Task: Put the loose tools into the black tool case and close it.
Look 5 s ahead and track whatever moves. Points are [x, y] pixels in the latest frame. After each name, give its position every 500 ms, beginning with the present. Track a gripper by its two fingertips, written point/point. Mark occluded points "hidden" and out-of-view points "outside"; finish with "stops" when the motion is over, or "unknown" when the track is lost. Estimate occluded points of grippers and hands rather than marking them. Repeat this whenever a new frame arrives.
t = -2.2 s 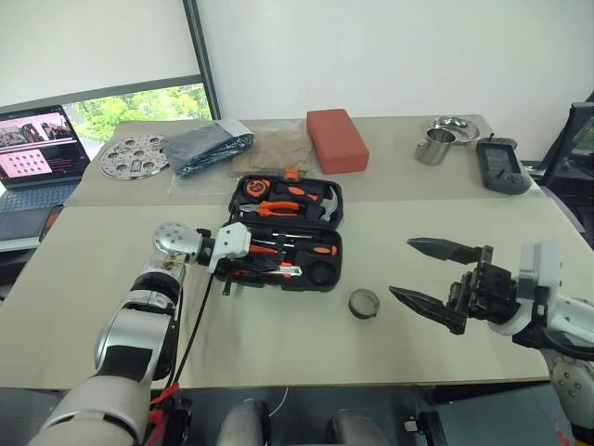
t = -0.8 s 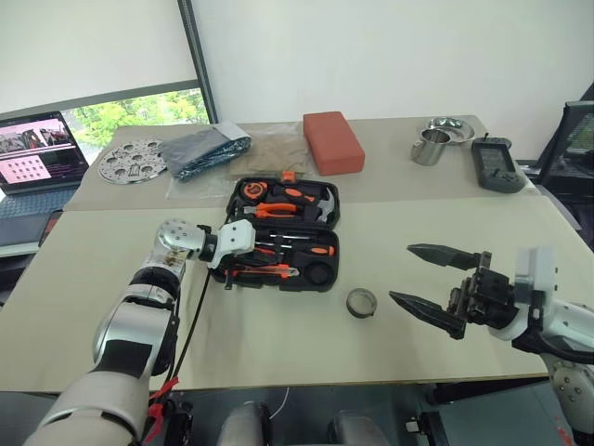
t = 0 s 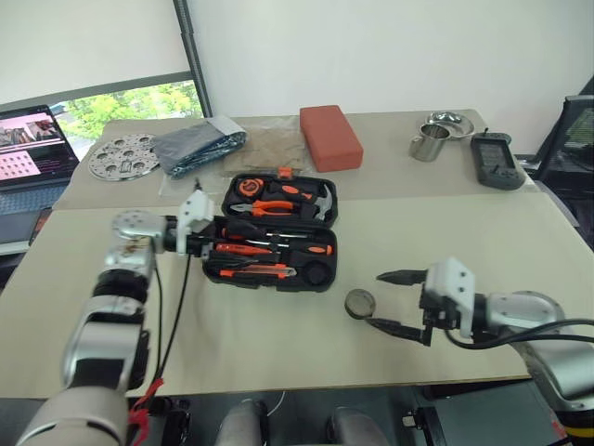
roll of tape: [362, 303] [362, 303] [342, 281] [323, 265] [317, 267] [311, 263] [311, 272] [313, 276] [315, 281] [319, 282] [323, 282]
left gripper: [266, 232]/[258, 262] [251, 256]/[239, 301] [230, 251]/[227, 297] [212, 248]/[218, 295] [208, 256]/[218, 303] [205, 252]/[216, 298] [206, 247]/[216, 294] [206, 243]/[217, 287] [205, 240]/[218, 281] [214, 254]/[226, 291] [230, 279]/[237, 318]
right gripper: [376, 278]/[365, 320] [355, 299]/[356, 342] [335, 277]/[335, 305] [317, 260]/[316, 277] [314, 262]/[313, 279] [306, 257]/[312, 294] [314, 278]/[320, 320] [312, 280]/[319, 321] [310, 282]/[317, 323] [319, 275]/[326, 317] [326, 281]/[336, 325]

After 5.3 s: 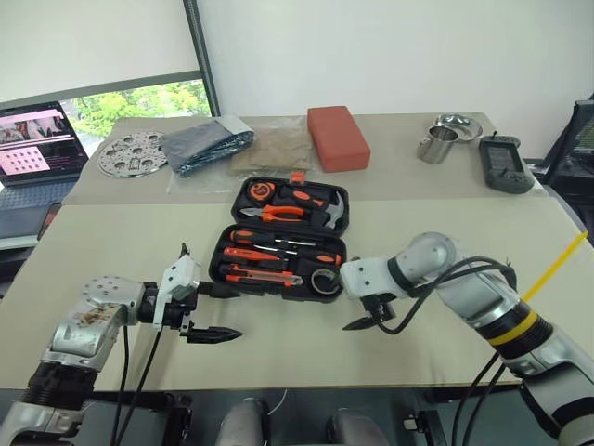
black tool case: [282, 239] [278, 239] [277, 239] [285, 246] [294, 260] [290, 259] [288, 258] [288, 258] [288, 257] [289, 250] [296, 239]
roll of tape: [325, 282] [319, 282] [319, 283] [329, 291] [344, 305] [340, 304] [339, 304] [339, 304] [339, 303] [341, 298] [348, 292]
orange utility knife: [265, 276] [260, 276] [259, 277] [268, 286] [280, 305] [276, 304] [274, 306] [274, 306] [274, 305] [277, 300] [285, 295]
left gripper: [240, 295]/[243, 334] [211, 242]/[228, 267] [190, 215]/[216, 233] [203, 229]/[226, 251] [213, 229]/[234, 250] [213, 211]/[231, 223] [240, 213]/[242, 217] [248, 212]/[244, 217] [235, 213]/[233, 219] [233, 207]/[231, 215] [231, 197]/[234, 203]
right gripper: [330, 284]/[343, 329] [362, 249]/[349, 279] [376, 228]/[350, 240] [367, 235]/[343, 244] [382, 234]/[354, 249] [371, 217]/[351, 226] [348, 211]/[345, 217] [342, 216]/[341, 221] [349, 219]/[348, 225] [352, 215]/[350, 219] [360, 205]/[357, 210]

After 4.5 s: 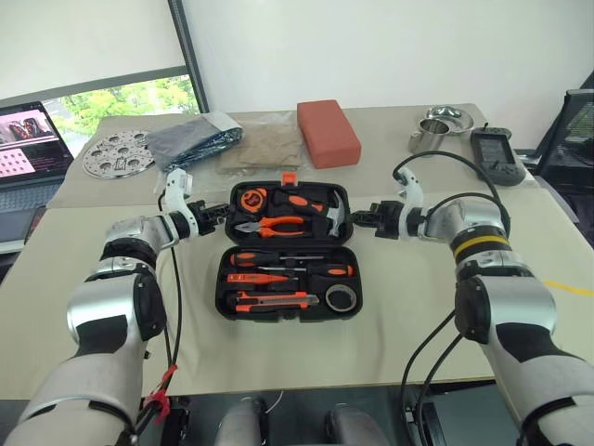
black tool case: [289, 250] [296, 239] [295, 236] [294, 232] [284, 273] [291, 273] [295, 271] [308, 258] stops
orange utility knife: [277, 300] [285, 295] [279, 289] [273, 281] hidden hidden hidden hidden hidden hidden hidden
left gripper: [233, 207]/[231, 215] [231, 197]/[234, 203] [231, 194]/[233, 200] [230, 190]/[232, 196] [202, 254]/[202, 272] [185, 241]/[200, 271] [218, 247]/[228, 273] [239, 256]/[249, 284] [243, 273]/[250, 307] [272, 234]/[277, 269] [296, 209]/[304, 244]
right gripper: [352, 215]/[350, 219] [360, 205]/[357, 210] [363, 210]/[360, 214] [368, 214]/[365, 217] [366, 275]/[367, 293] [375, 293]/[370, 312] [368, 277]/[366, 280] [369, 233]/[368, 238] [385, 223]/[383, 227] [381, 260]/[373, 266] [359, 285]/[346, 292]

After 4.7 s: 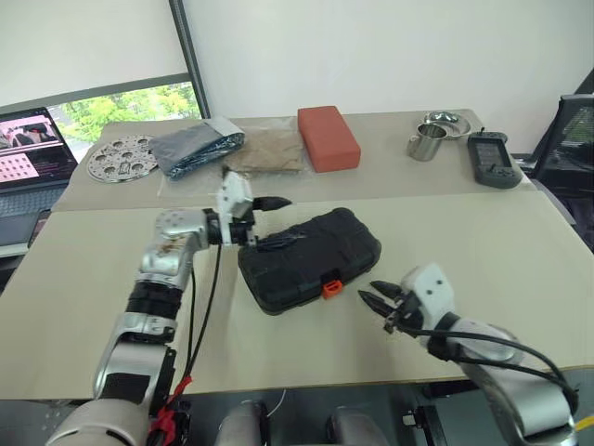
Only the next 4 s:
left gripper: [292, 203]/[299, 237] [299, 214]/[308, 249] [305, 225]/[316, 260] [310, 227]/[320, 265] [314, 229]/[324, 268] [316, 230]/[325, 269] [314, 230]/[323, 269] [311, 229]/[320, 268] [309, 229]/[317, 268]
right gripper: [369, 283]/[357, 291] [352, 285]/[339, 293] [335, 287]/[320, 295] [337, 287]/[324, 294] [338, 289]/[325, 296] [340, 295]/[319, 303] [346, 301]/[328, 308] [341, 299]/[332, 304] [329, 292]/[325, 296]

